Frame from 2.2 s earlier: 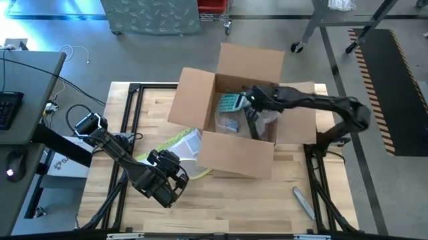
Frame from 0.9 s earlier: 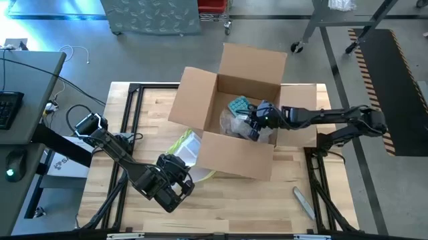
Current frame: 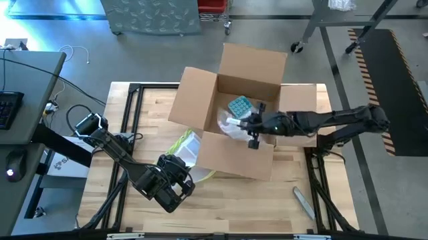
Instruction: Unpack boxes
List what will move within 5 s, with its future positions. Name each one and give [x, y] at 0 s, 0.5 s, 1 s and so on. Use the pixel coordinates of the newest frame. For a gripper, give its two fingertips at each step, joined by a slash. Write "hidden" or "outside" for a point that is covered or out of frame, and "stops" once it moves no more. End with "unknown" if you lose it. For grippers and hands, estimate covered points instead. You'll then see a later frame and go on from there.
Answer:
translucent pouch with yellow zipper: [192, 157] [188, 160] [183, 176] [179, 175] [178, 173] [176, 173] [180, 175] [189, 178] [190, 177] [191, 179] [195, 181]
clear bubble wrap: [241, 125] [240, 125] [240, 125] [238, 124] [237, 123] stops
small white bottle: [234, 122] [223, 179] [198, 189] [191, 182] [186, 178] [181, 176] hidden hidden hidden hidden hidden
robot's left gripper: [191, 167]/[191, 167] [189, 172]/[189, 172] [186, 175]/[186, 175] [187, 176]/[187, 176] [186, 183]/[186, 183] [186, 184]/[186, 184] [184, 187]/[184, 187] [179, 185]/[179, 185] [178, 186]/[178, 186] [181, 193]/[181, 193] [183, 193]/[183, 193]
robot's right gripper: [237, 125]/[238, 123] [228, 179]/[227, 176] [199, 189]/[198, 187] [193, 186]/[193, 184] [191, 179]/[191, 177] [184, 184]/[183, 181] [188, 182]/[184, 172] [194, 183]/[191, 173] [208, 190]/[207, 177] [224, 191]/[227, 180] [225, 178]/[225, 176]

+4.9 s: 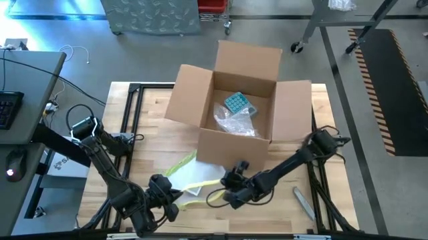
open cardboard box: [239, 111] [239, 111] [239, 111] [239, 111] [239, 111] [239, 111] [239, 111] [239, 111] [233, 114] [228, 116] [225, 116]
translucent pouch with yellow zipper: [194, 179] [197, 189] [197, 189] [197, 189] [198, 183] [191, 170] [193, 164] stops
teal calculator: [238, 104] [238, 104] [238, 104] [238, 104] [238, 104] [238, 104] [238, 104] [238, 104] [232, 108] [223, 113] [217, 116]
clear bubble wrap: [235, 121] [235, 121] [235, 121] [235, 121] [235, 121] [235, 121] [235, 121] [235, 121] [229, 125] [221, 128] [216, 129]
robot's left gripper: [183, 193]/[183, 193] [180, 180]/[180, 180] [177, 192]/[177, 192] [186, 201]/[186, 201] [179, 181]/[179, 181] [173, 157]/[173, 157] [171, 150]/[171, 150] [173, 147]/[173, 147] stops
robot's right gripper: [222, 178]/[225, 172] [227, 184]/[227, 184] [218, 184]/[218, 184] [223, 198]/[220, 190] [228, 137]/[229, 124] [232, 113]/[236, 105] [234, 118]/[235, 110] [243, 107]/[249, 100] [236, 116]/[244, 111] [228, 122]/[233, 118] [223, 121]/[226, 118]

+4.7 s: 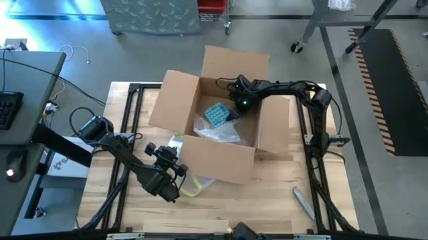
translucent pouch with yellow zipper: [192, 165] [192, 165] [192, 165] [192, 166] [201, 173] [209, 181] [215, 184] stops
teal calculator: [219, 115] [215, 117] [210, 118] [207, 116] [229, 111] [251, 107] [251, 109] [242, 112] [239, 134] [238, 143] [238, 146]
clear bubble wrap: [217, 129] [215, 129] [212, 129] [211, 127] [222, 133] [233, 139] [231, 138] [227, 138] [225, 144] stops
robot's left gripper: [176, 146]/[176, 146] [176, 146]/[176, 146] [176, 146]/[176, 146] [177, 147]/[177, 147] [181, 168]/[181, 168] [206, 193]/[206, 193] [212, 199]/[212, 199] [210, 198]/[210, 198] [199, 184]/[202, 192] [220, 146]/[224, 160] [232, 141]/[235, 155]
robot's right gripper: [225, 123]/[230, 119] [219, 120]/[221, 117] [215, 130]/[218, 126] [210, 122]/[211, 121] [229, 97]/[231, 95] [259, 113]/[260, 110] [257, 111]/[259, 108] [244, 121]/[245, 118] [245, 133]/[246, 131] [244, 147]/[244, 144] [243, 149]/[244, 146]

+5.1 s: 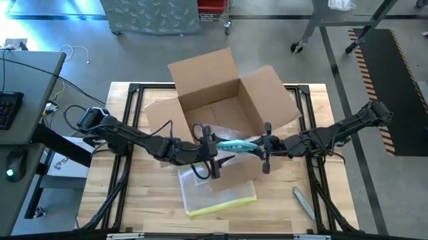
translucent pouch with yellow zipper: [216, 184] [216, 184] [216, 184] [216, 184] [216, 184] [216, 184] [214, 182] [216, 182] [219, 183] [222, 185] [224, 187]
teal calculator: [238, 146] [237, 145] [236, 149] [239, 157] [259, 174] [263, 191] [262, 197] [255, 204] [246, 212] [238, 210] [236, 201]
robot's left gripper: [233, 142]/[236, 155] [231, 146]/[232, 150] [230, 148]/[231, 152] [226, 149]/[228, 161] [205, 202]/[204, 212] [204, 219]/[201, 228] [194, 200]/[194, 207] [192, 202]/[192, 207] [201, 194]/[201, 194] [207, 194]/[207, 194] [208, 196]/[208, 196]
robot's right gripper: [243, 149]/[244, 146] [247, 146]/[249, 135] [244, 160]/[242, 142] [241, 153]/[241, 149] [264, 178]/[263, 174] [268, 196]/[267, 192] [264, 200]/[263, 196] [263, 201]/[262, 196] [259, 219]/[257, 214] [234, 208]/[234, 204] [241, 191]/[242, 187]

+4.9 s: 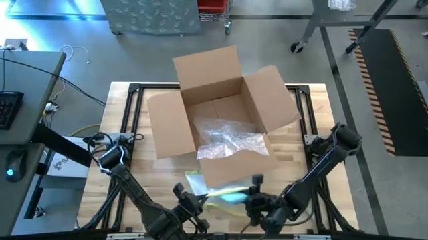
translucent pouch with yellow zipper: [223, 187] [228, 187] [233, 186] [236, 185] [234, 186] [226, 188] [219, 188] [215, 185] [217, 183] stops
teal calculator: [233, 197] [246, 215] [258, 233] [261, 230] [247, 210] [230, 197] [222, 192] stops
robot's left gripper: [208, 195]/[208, 195] [217, 201]/[217, 201] [223, 202]/[223, 202] [223, 205]/[223, 205] [224, 203]/[224, 203] [224, 207]/[224, 207] [222, 205]/[222, 205] [214, 200]/[214, 200] [203, 198]/[203, 198] [201, 201]/[201, 201] [201, 202]/[201, 202]
robot's right gripper: [237, 196]/[237, 192] [248, 204]/[248, 199] outside outside [248, 206]/[248, 207] [228, 182]/[230, 183] [222, 199]/[227, 195] [225, 212]/[228, 207] outside/[237, 237] [250, 219]/[248, 203] [247, 205]/[248, 192]

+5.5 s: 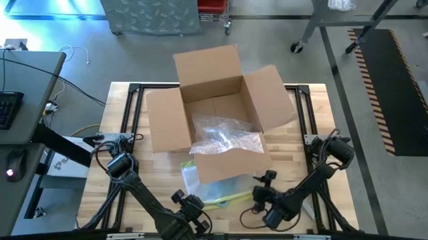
translucent pouch with yellow zipper: [220, 182] [222, 186] [226, 195] [222, 193] [215, 188] [215, 188] [213, 187] [209, 185] [207, 185] [204, 184] [203, 183]
teal calculator: [220, 190] [223, 191] [223, 199] [212, 194] [202, 187] [200, 182] [201, 181] [201, 179] [201, 179] stops
clear bubble wrap: [225, 135] [224, 133] [224, 133] [224, 133] [224, 133] [224, 133] [224, 133] [225, 133] [226, 134] [225, 141] [225, 146]
robot's left gripper: [200, 202]/[200, 202] [200, 202]/[200, 202] [193, 194]/[193, 194] [193, 200]/[193, 200] [199, 204]/[199, 204] [192, 194]/[192, 194] [179, 192]/[179, 192] [175, 175]/[175, 175] [173, 173]/[173, 173] [170, 169]/[170, 169] [170, 168]/[170, 168]
robot's right gripper: [250, 186]/[253, 177] [257, 180]/[258, 178] [252, 181]/[252, 181] [246, 180]/[246, 180] [252, 187]/[251, 180] [254, 194]/[249, 180] [235, 146]/[234, 132] [224, 118]/[228, 108] [225, 128]/[227, 119] [229, 144]/[225, 135] [213, 131]/[212, 125]

